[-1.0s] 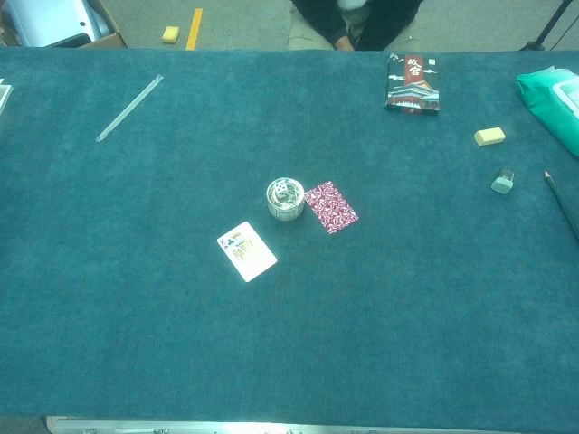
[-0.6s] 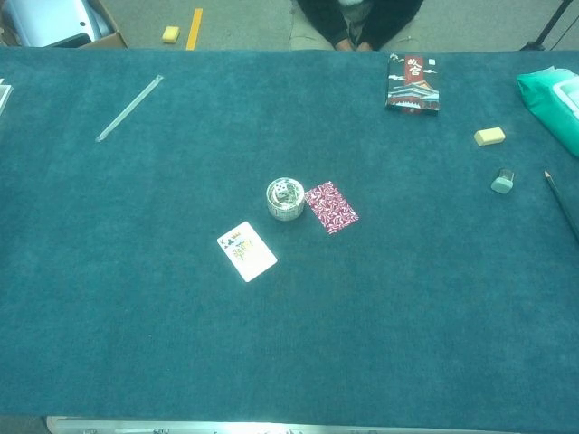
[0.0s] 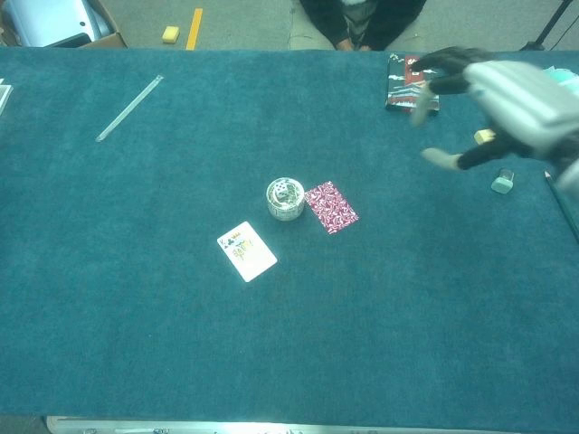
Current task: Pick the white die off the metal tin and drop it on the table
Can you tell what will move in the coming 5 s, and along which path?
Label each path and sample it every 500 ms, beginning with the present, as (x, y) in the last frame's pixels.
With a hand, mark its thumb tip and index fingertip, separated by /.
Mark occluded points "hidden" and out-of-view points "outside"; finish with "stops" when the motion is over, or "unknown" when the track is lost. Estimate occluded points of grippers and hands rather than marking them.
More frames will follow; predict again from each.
white die: (281, 190) (281, 190) (281, 190) (281, 190) (281, 188) (285, 186) (297, 168) (353, 153) (296, 149) (195, 228) (142, 239)
robot hand: (423, 153)/(416, 124) (339, 179)/(330, 150) (290, 199)/(281, 175) (284, 197)/(275, 175) (282, 195)/(277, 179) (285, 193)/(282, 179) (297, 176)/(295, 163) (353, 161)/(353, 148) (321, 135)/(315, 106) (337, 120)/(320, 29) (431, 120)/(425, 28)

